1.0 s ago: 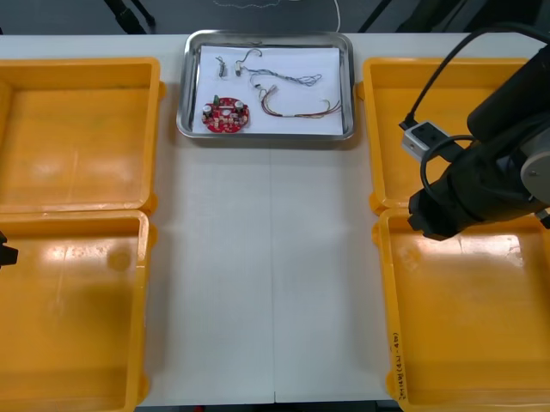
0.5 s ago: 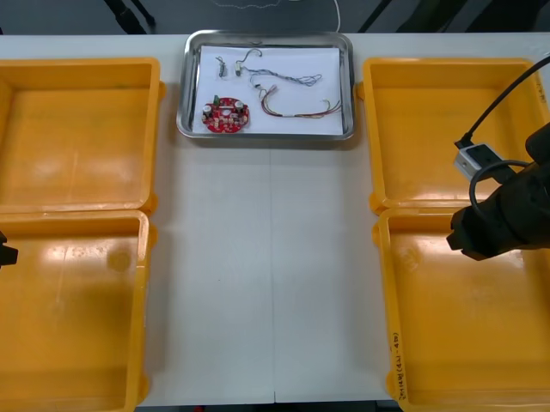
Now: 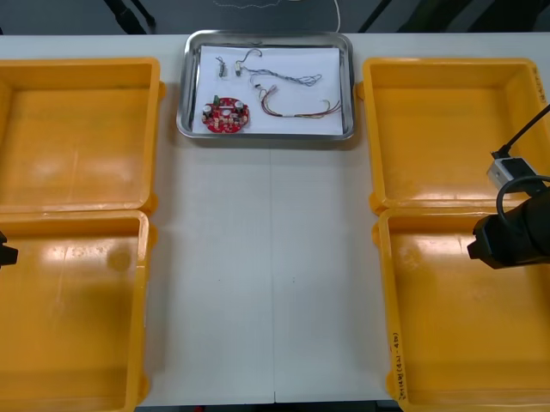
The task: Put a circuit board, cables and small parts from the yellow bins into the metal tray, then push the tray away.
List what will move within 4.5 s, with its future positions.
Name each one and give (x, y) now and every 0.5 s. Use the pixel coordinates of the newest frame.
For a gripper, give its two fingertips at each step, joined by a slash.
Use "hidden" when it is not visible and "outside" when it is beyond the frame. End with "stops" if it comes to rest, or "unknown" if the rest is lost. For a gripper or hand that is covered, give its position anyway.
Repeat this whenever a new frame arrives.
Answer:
robot's right gripper: (466, 255)/(497, 251) (477, 251)/(509, 250) (481, 248)/(513, 248) stops

